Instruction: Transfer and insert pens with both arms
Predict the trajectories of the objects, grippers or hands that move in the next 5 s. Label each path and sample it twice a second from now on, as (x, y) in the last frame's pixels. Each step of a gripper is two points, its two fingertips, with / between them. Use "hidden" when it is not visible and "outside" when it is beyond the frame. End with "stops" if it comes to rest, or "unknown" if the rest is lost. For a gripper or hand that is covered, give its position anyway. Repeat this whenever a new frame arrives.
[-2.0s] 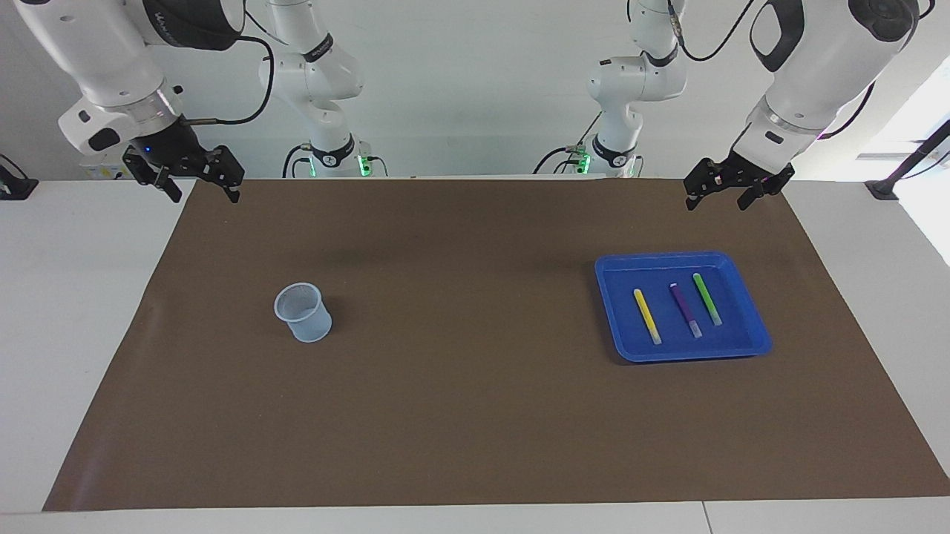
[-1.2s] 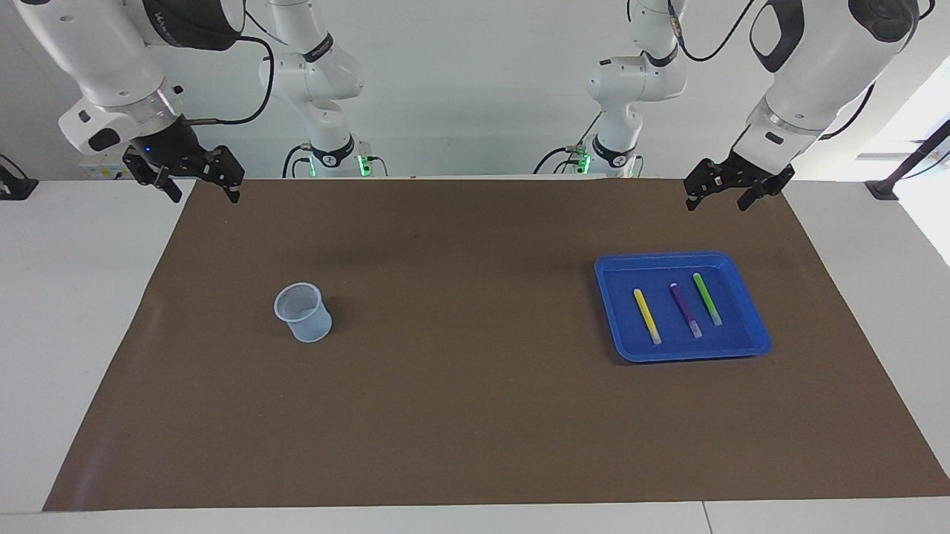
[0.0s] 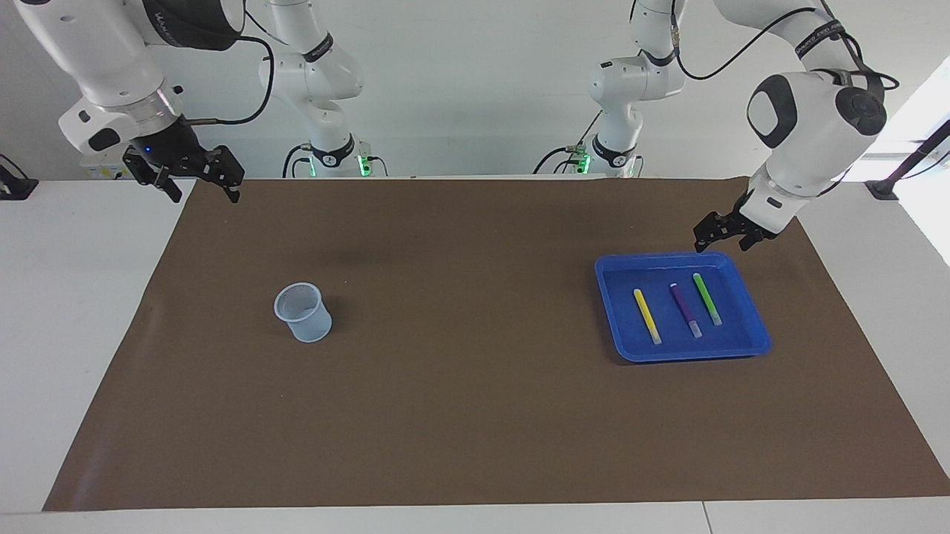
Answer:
green pen: (707, 298) (707, 298) (707, 298) (707, 298) (708, 298) (710, 298) (716, 281) (661, 255) (580, 223) (520, 215) (491, 214)
robot's left gripper: (701, 251)/(742, 249) (700, 288)/(736, 286) (696, 300)/(725, 299) (698, 304)/(722, 303) (706, 306)/(713, 306) (708, 306)/(715, 305) (716, 289)/(723, 289) (663, 266)/(668, 263) (587, 231)/(588, 225) (520, 228)/(519, 221) (488, 221)/(487, 214)
robot's right gripper: (180, 198)/(234, 198) (180, 198)/(234, 198) (180, 198)/(234, 198) (180, 198)/(234, 198) (181, 197)/(235, 198) (181, 197)/(235, 198) (186, 198)/(240, 197) (233, 193)/(281, 184) (306, 190)/(342, 171) (380, 178)/(413, 163) (421, 186)/(455, 170)

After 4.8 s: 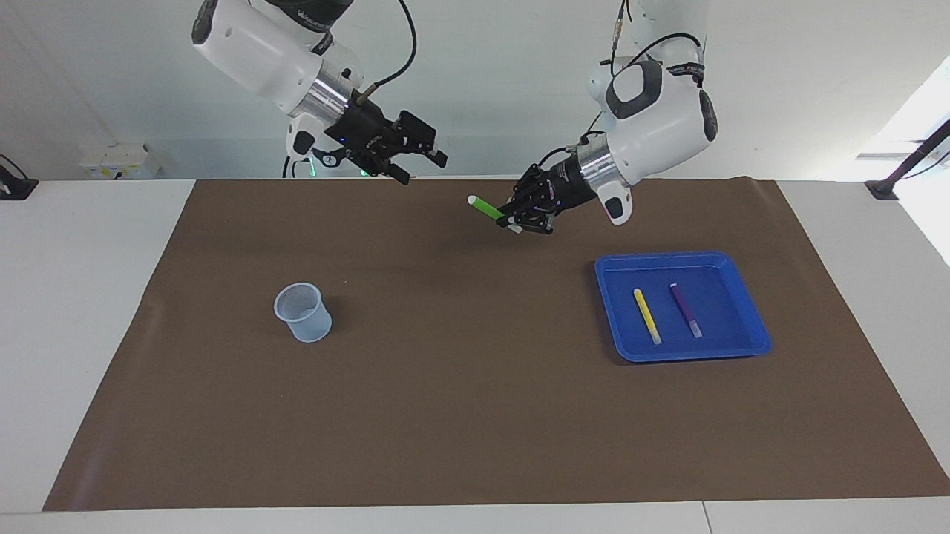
green pen: (496, 214) (486, 214) (483, 216) (485, 217) (485, 219) (485, 220) (485, 220) (481, 219) (449, 216) (335, 227) (279, 247)
robot's left gripper: (499, 224)/(499, 216) (487, 223)/(486, 215) (489, 225)/(488, 217) (489, 226)/(488, 219) (490, 228)/(488, 220) (490, 228)/(488, 221) (491, 228)/(489, 221) (491, 230)/(489, 219) (519, 243)/(505, 204) (559, 259)/(541, 222) (569, 259)/(571, 230)
robot's right gripper: (411, 180)/(445, 163) (428, 195)/(462, 178) (438, 196)/(469, 179) (440, 201)/(465, 187) (456, 210)/(480, 197) (460, 210)/(477, 200) (465, 209)/(472, 205) (465, 208)/(472, 205) (428, 206)/(435, 202) (315, 217)/(324, 212) (267, 231)/(277, 226)

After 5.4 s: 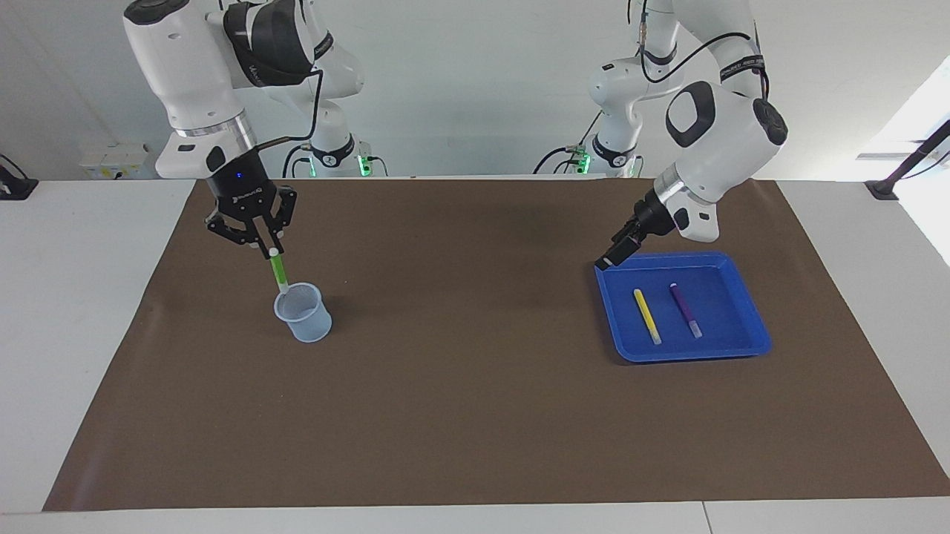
green pen: (279, 271) (290, 284) (292, 288) (294, 291) (300, 300) (307, 310) stops
purple pen: (686, 310) (686, 310) (686, 310) (686, 310) (685, 310) (683, 310) (689, 306) (694, 301) (661, 277) (593, 252) (539, 228)
robot's left gripper: (601, 267)/(615, 244) (640, 283)/(672, 271) (659, 299)/(696, 296) (669, 313)/(700, 314) (674, 318)/(705, 320) (679, 322)/(695, 323) (684, 322)/(691, 323) (693, 314)/(700, 314) (670, 289)/(676, 287) (599, 268)/(602, 263) (550, 241)/(551, 234)
robot's right gripper: (269, 256)/(279, 251) (278, 271)/(288, 267) (280, 275)/(290, 272) (281, 277)/(290, 273) (285, 280)/(294, 276) (276, 279)/(303, 267) (272, 258)/(320, 236) (340, 203)/(382, 184) (392, 192)/(429, 180) (434, 193)/(470, 183) (458, 204)/(494, 191)

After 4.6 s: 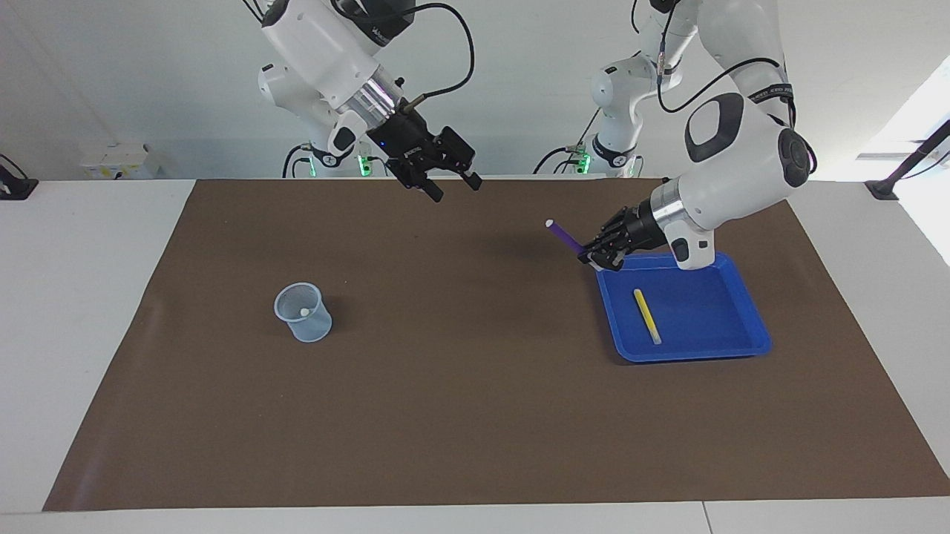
purple pen: (574, 246) (527, 223) (508, 213) (507, 212) (506, 212) (506, 212) (505, 212) (485, 212) (426, 223) (318, 258) (282, 281)
robot's left gripper: (584, 260)/(586, 254) (536, 236)/(536, 229) (514, 223)/(513, 216) (514, 225)/(513, 218) (514, 224)/(513, 217) (514, 225)/(513, 218) (513, 225)/(511, 218) (517, 231)/(512, 206) (530, 237)/(520, 200) (561, 246)/(566, 218) (587, 257)/(616, 242)
robot's right gripper: (441, 197)/(477, 186) (460, 206)/(496, 193) (474, 212)/(512, 197) (473, 208)/(505, 194) (472, 208)/(500, 196) (474, 208)/(499, 198) (485, 205)/(495, 201) (484, 206)/(492, 203) (412, 207)/(420, 203) (297, 249)/(307, 245) (269, 277)/(278, 273)

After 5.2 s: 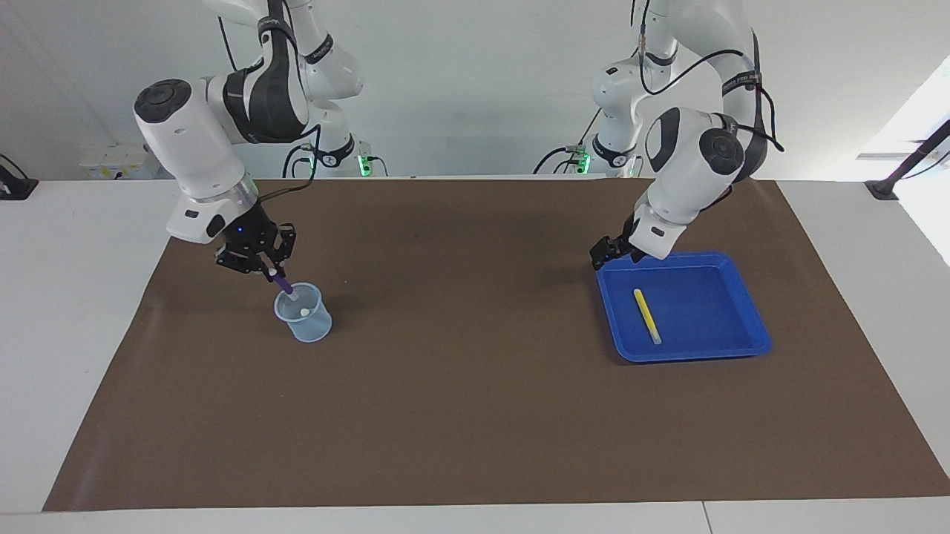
purple pen: (285, 286) (296, 301) stops
yellow pen: (647, 316) (647, 316) (647, 316) (645, 316) (647, 316) (656, 304) (630, 278) (573, 249) (537, 237) (531, 228) (529, 227)
robot's left gripper: (597, 268)/(632, 260) (622, 300)/(661, 300) (622, 311)/(656, 312) (634, 314)/(649, 315) (640, 315)/(647, 315) (653, 303)/(660, 303) (624, 277)/(630, 274) (566, 249)/(568, 243) (533, 240)/(534, 233) (525, 229)/(525, 222) (525, 231)/(525, 225)
robot's right gripper: (273, 278)/(282, 275) (277, 282)/(292, 276) (278, 262)/(325, 242) (357, 230)/(396, 214) (413, 210)/(446, 201) (453, 210)/(485, 201) (456, 215)/(489, 206) (461, 220)/(494, 210) (482, 219)/(515, 207) (490, 224)/(519, 211) (492, 223)/(518, 212)

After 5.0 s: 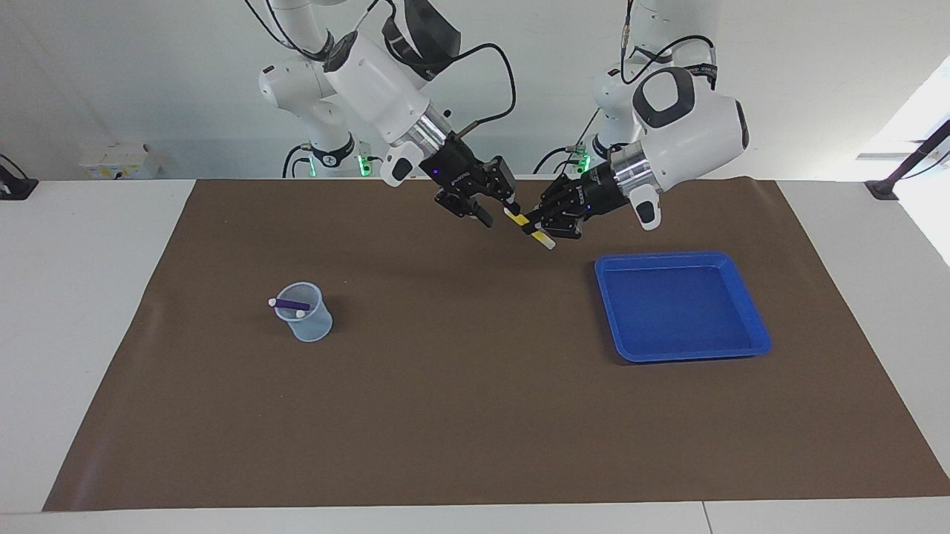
yellow pen: (528, 227) (530, 227) (530, 228) (530, 228) (529, 229) (511, 231) (413, 244) (311, 271) (292, 282) (294, 288) (302, 298)
robot's left gripper: (525, 231)/(525, 224) (526, 231)/(525, 225) (526, 232)/(525, 225) (526, 233)/(525, 226) (526, 233)/(524, 226) (526, 235)/(524, 219) (537, 240)/(531, 206) (540, 242)/(536, 210) (542, 244)/(543, 215) (574, 245)/(593, 224) (658, 217)/(697, 207)
robot's right gripper: (492, 223)/(518, 212) (498, 219)/(521, 209) (502, 218)/(523, 208) (502, 218)/(521, 209) (510, 215)/(517, 211) (500, 218)/(507, 215) (386, 228)/(394, 224) (292, 259)/(301, 254) (276, 269)/(285, 265) (277, 267)/(286, 263) (258, 268)/(294, 253)

